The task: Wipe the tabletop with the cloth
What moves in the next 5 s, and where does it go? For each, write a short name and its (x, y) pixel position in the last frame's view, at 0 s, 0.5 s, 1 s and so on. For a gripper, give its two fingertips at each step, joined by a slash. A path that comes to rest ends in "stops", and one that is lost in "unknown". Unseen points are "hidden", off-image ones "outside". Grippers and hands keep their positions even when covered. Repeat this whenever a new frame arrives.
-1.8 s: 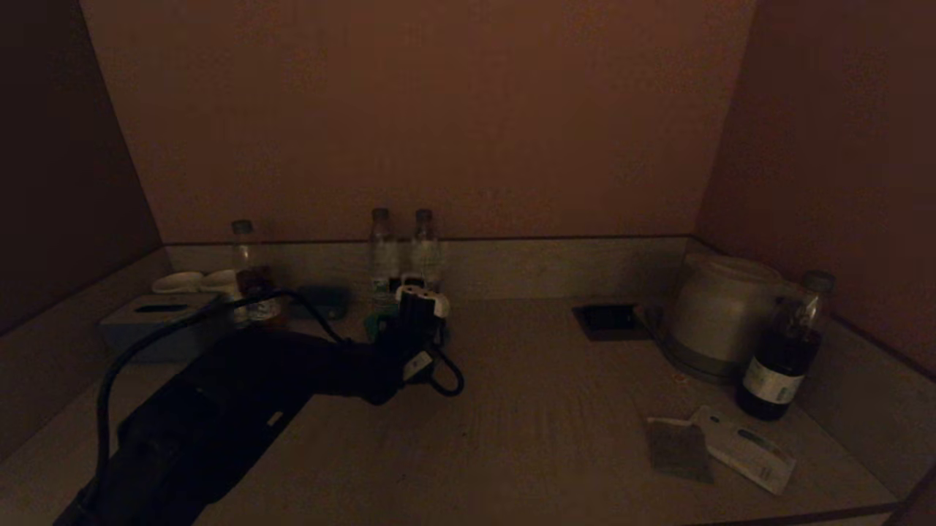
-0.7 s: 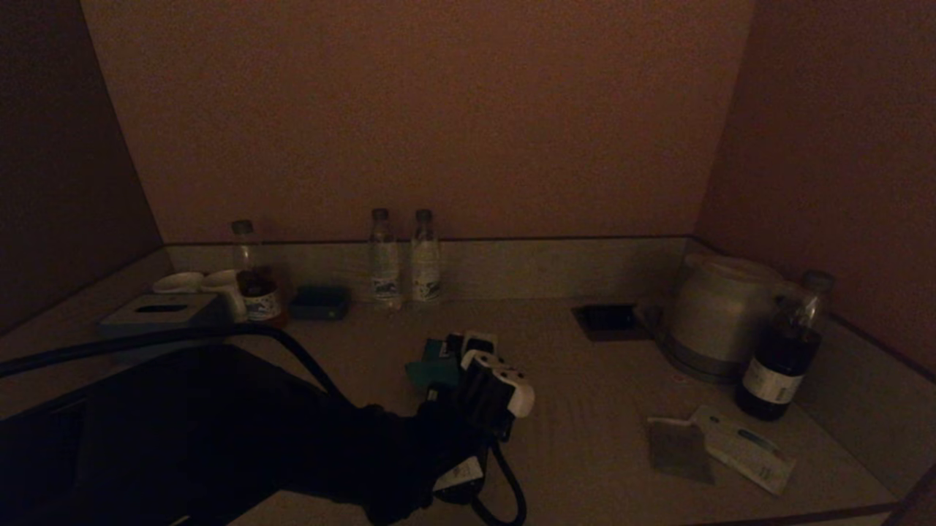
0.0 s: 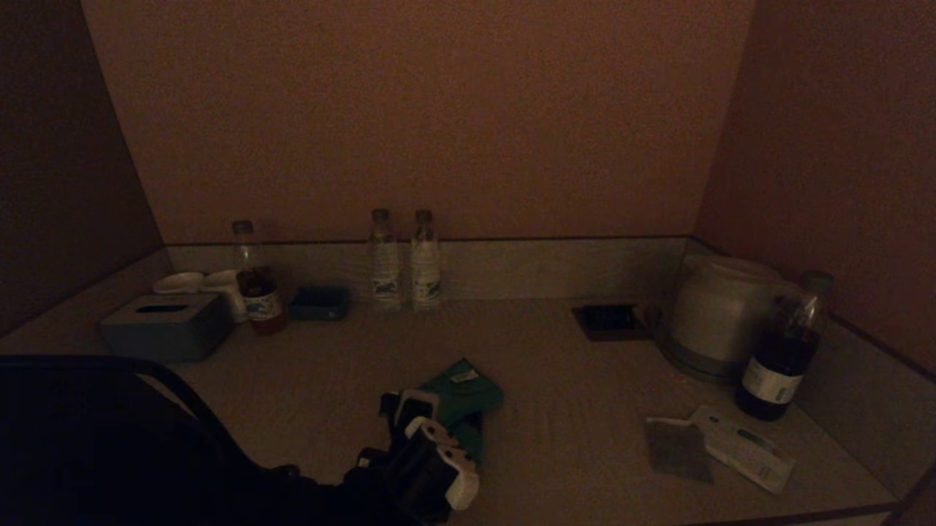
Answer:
green cloth: (456, 412) (411, 426) (375, 396) (372, 373) (390, 357) (403, 354) (414, 356) (425, 359) (324, 327) (237, 320) (221, 328)
robot's left gripper: (427, 441)/(429, 442) (345, 427)/(347, 427) (316, 364)/(317, 364) (343, 311)/(345, 311) (406, 341)/(408, 341) (447, 368)/(449, 368) (492, 364)/(494, 365) (439, 301)/(441, 301) (314, 227)/(317, 227) (228, 224)/(231, 224) (213, 233)/(216, 232)

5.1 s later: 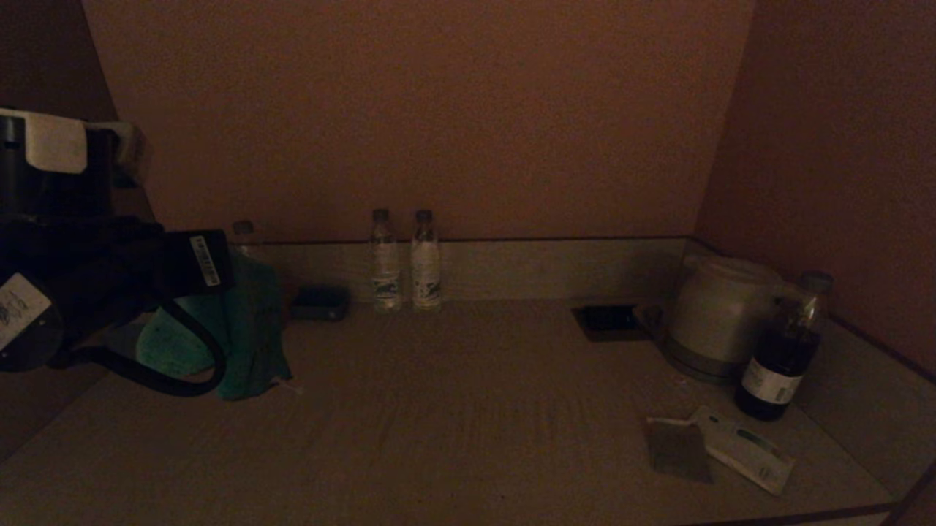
green cloth: (219, 329) (222, 326) (228, 323) (259, 326) (291, 328) (316, 332) (319, 343) (321, 353) (320, 372) (323, 408) (331, 454)
robot's left gripper: (211, 232)/(214, 232) (195, 225)/(198, 225) (222, 233)/(225, 233) (289, 212)/(291, 211) (318, 256)/(320, 256) (320, 290)/(321, 290) (317, 332)/(318, 332) (327, 350)/(329, 350) (329, 368)/(331, 368) (335, 382)/(337, 381) (322, 441)/(325, 441)

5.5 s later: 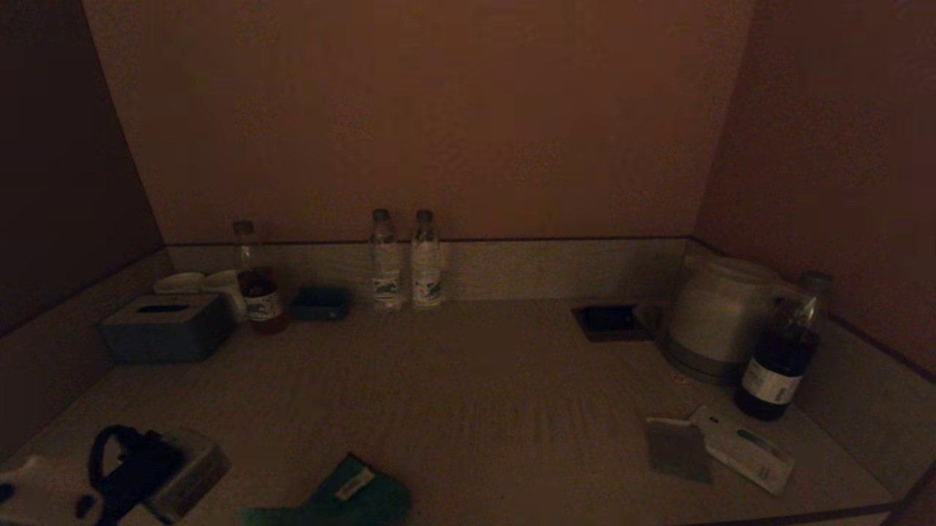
green cloth: (339, 504) (314, 443) (288, 382) (286, 373) (298, 397) (308, 433) (315, 455) (318, 422) (330, 312) (351, 292) (364, 301)
robot's left gripper: outside (212, 372)/(215, 372) (236, 274)/(238, 274) (287, 338)/(289, 338) (299, 390)/(301, 390) (318, 454)/(320, 455) (296, 443)/(299, 444) (276, 335)/(279, 336) (297, 224)/(299, 224) (344, 226)/(346, 226) (359, 246)/(361, 246)

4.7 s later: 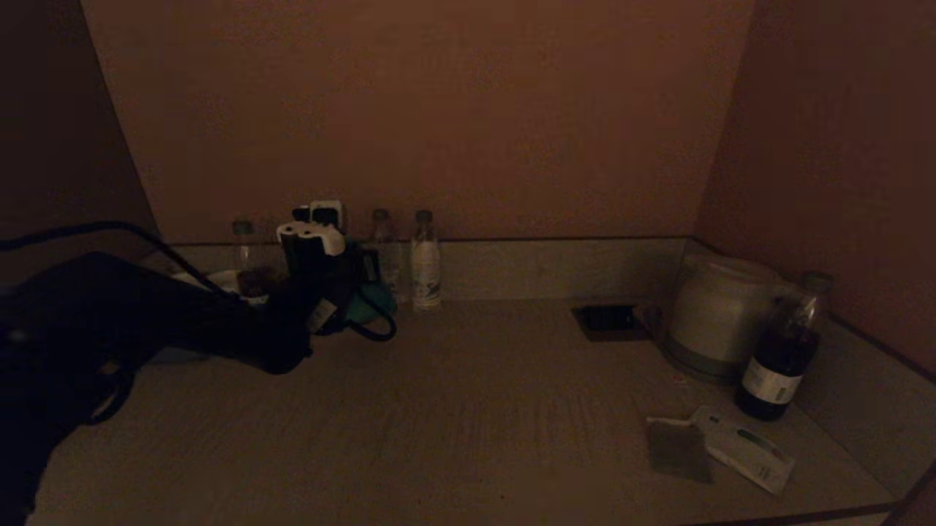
green cloth: (358, 297) (366, 304) (366, 321) (366, 333) (371, 351) (388, 381) (389, 435) (378, 486) (318, 490) (358, 375) (418, 298)
robot's left gripper: (353, 234)/(355, 234) (361, 249)/(362, 249) (366, 281)/(368, 281) (373, 301)/(375, 301) (382, 335)/(383, 336) (395, 383)/(397, 383) (390, 444)/(392, 445) outside (286, 507)/(288, 509) (340, 260)/(343, 260) (420, 217)/(421, 217)

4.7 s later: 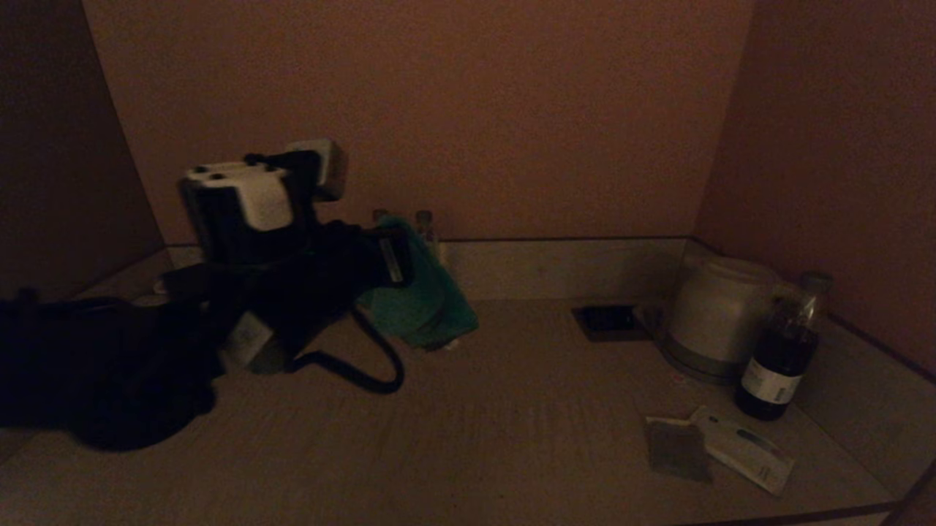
green cloth: (414, 292) (421, 303) (410, 319) (415, 336) (429, 350) (441, 378) (471, 435) (462, 473) (430, 450) (404, 391) (379, 331)
robot's left gripper: (398, 214)/(400, 213) (414, 234)/(416, 234) (415, 290)/(417, 290) (455, 317)/(457, 317) (462, 348)/(464, 348) (476, 380)/(478, 380) (500, 438)/(503, 438) (459, 457)/(463, 458) (389, 252)/(392, 252) (404, 221)/(406, 221) (383, 275)/(384, 275)

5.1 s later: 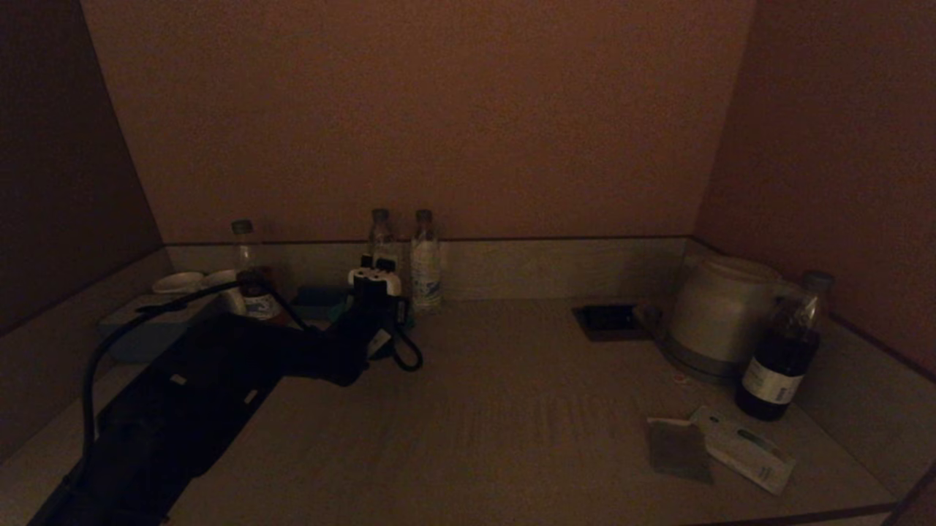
green cloth: (376, 323) (369, 325) (382, 335) (380, 355) hidden hidden hidden (26, 504) (13, 511) hidden hidden
robot's left gripper: (383, 280)/(385, 280) (392, 305)/(394, 306) (404, 328)/(406, 328) (377, 372)/(379, 372) (360, 525)/(362, 525) outside outside outside outside outside outside

